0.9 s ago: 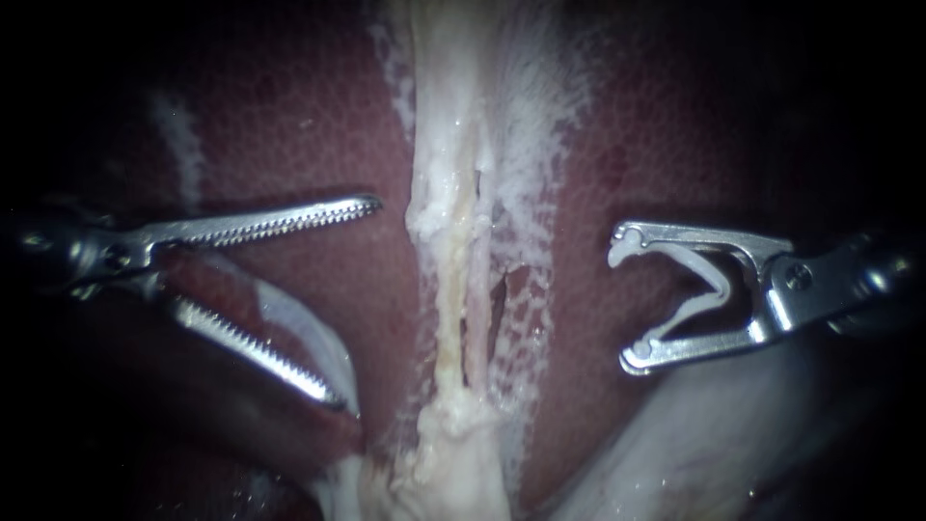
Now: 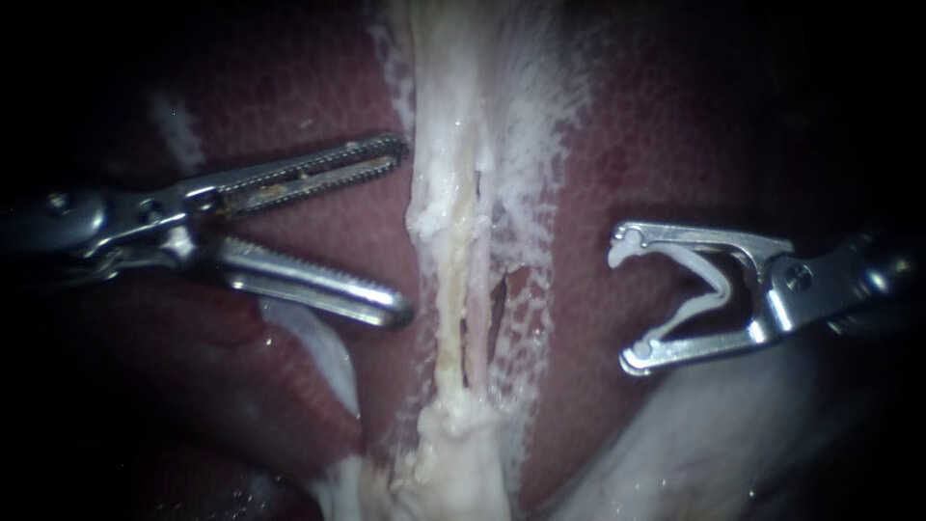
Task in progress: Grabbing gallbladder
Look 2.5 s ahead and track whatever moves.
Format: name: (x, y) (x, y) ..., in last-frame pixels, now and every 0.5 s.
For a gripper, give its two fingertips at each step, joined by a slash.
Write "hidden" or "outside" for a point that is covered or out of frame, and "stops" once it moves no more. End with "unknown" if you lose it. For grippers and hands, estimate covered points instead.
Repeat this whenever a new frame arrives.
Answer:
left gripper: (404, 145)/(409, 314) (430, 158)/(446, 262) (416, 154)/(434, 238) (417, 164)/(434, 223) (430, 182)/(445, 227) (435, 192)/(444, 207)

